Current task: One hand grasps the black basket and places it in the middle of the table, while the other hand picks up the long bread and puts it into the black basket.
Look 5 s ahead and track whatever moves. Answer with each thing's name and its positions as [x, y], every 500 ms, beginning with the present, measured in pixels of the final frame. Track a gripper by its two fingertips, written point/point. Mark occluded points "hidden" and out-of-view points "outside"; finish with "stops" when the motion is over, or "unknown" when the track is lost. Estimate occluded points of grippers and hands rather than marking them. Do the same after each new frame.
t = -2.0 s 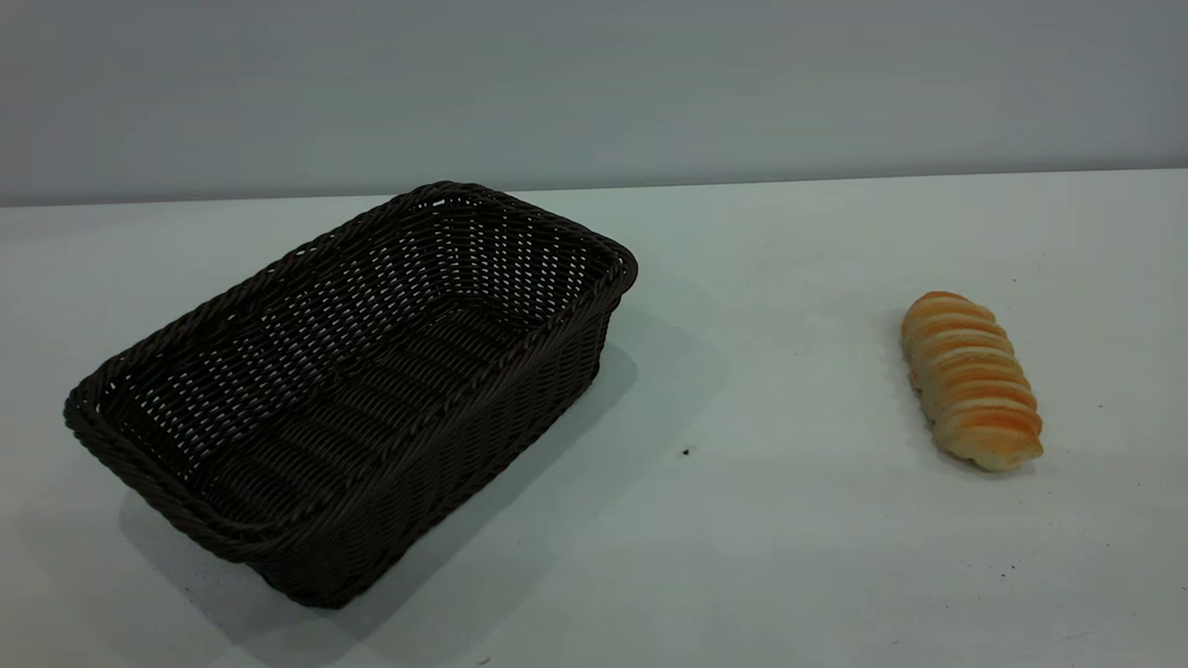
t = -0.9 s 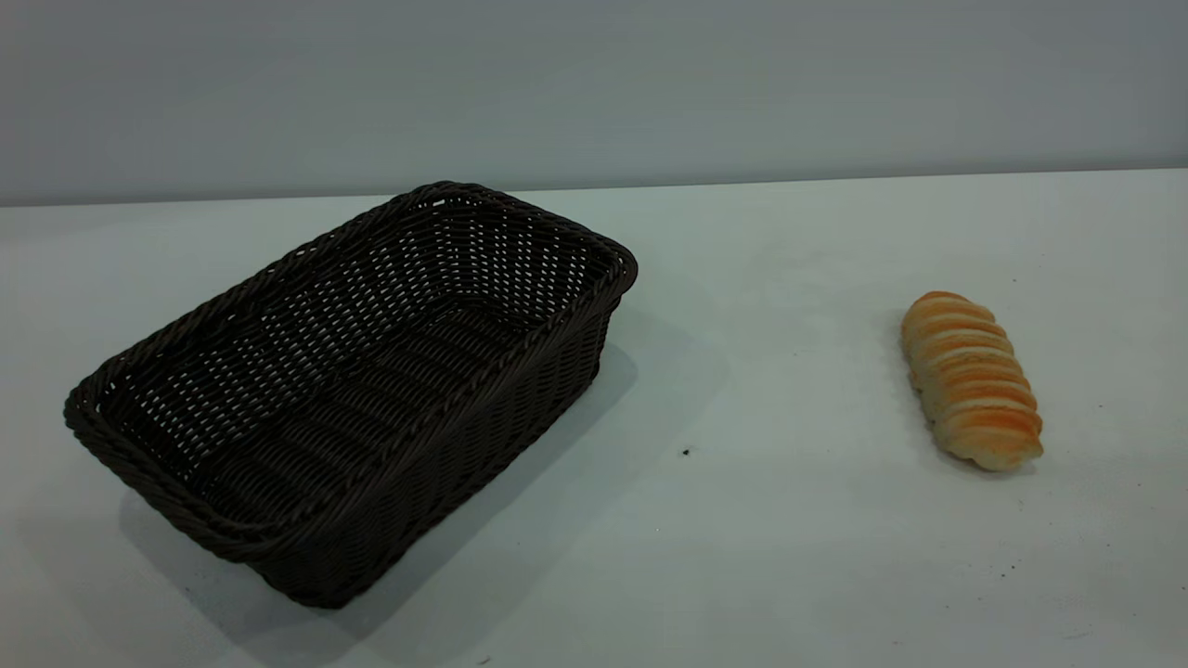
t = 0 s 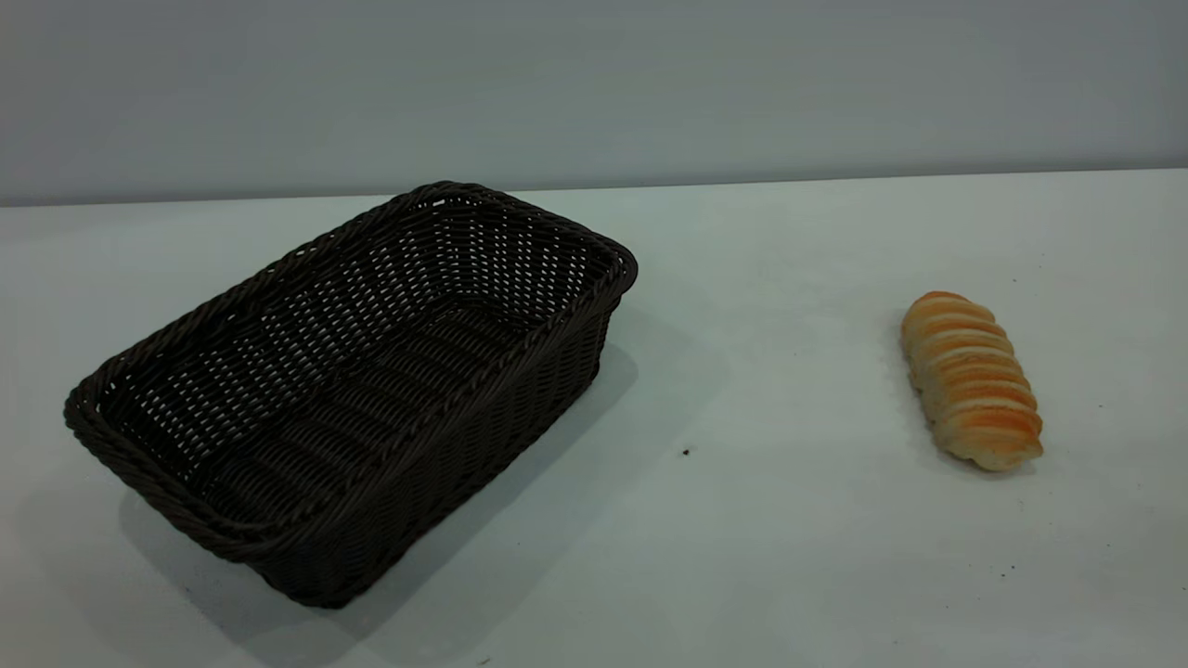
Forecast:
black wicker basket: [353, 390] [353, 390] [353, 390] [353, 390] [353, 390] [355, 389] [412, 378] [450, 336] [470, 352] stops
robot's left gripper: outside outside outside [23, 372]/[132, 322] [83, 461]/[174, 400] [133, 524]/[214, 465] [191, 472]/[212, 459] [267, 327]/[286, 323] [297, 352]/[316, 348] [254, 305]/[330, 293] [100, 104]/[185, 106]

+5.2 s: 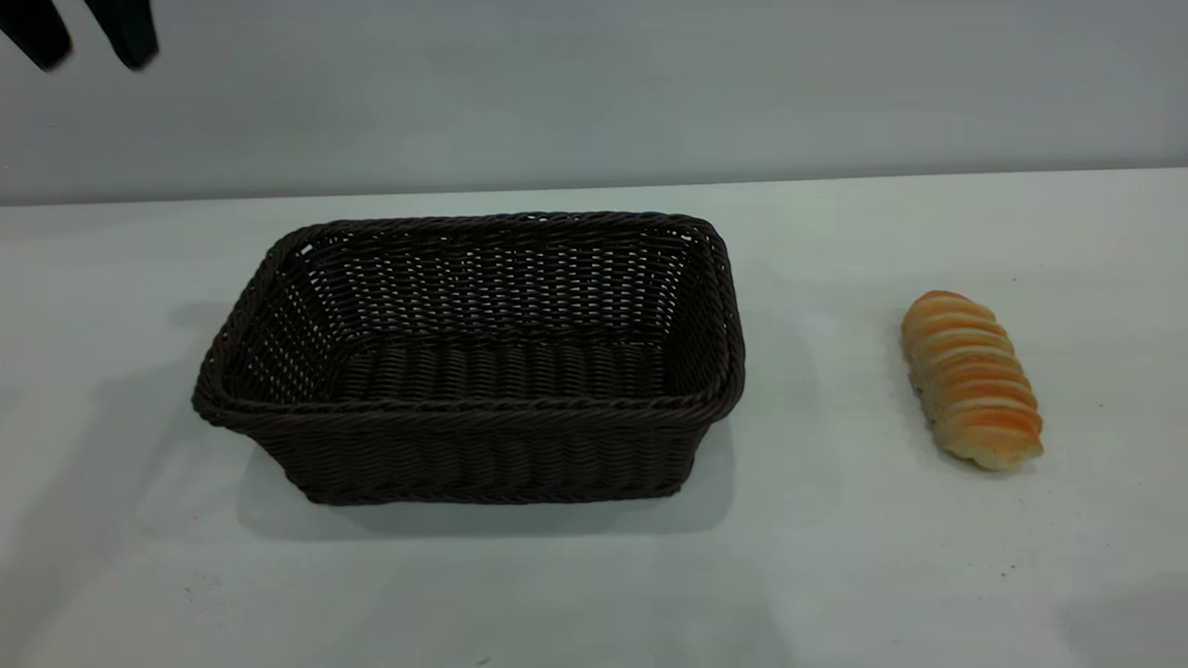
long ridged bread: [971, 380] [971, 380] [971, 380] [963, 301] [756, 215] [613, 280] [613, 377] stops
robot's left gripper: [55, 55]/[146, 57] outside outside outside outside outside outside outside outside outside outside
robot's right gripper: outside [1073, 215]/[1131, 218] [954, 346]/[1003, 339] [980, 369]/[986, 368] [775, 180]/[779, 179] [607, 231]/[644, 223] [975, 124]/[1028, 120] outside outside outside outside

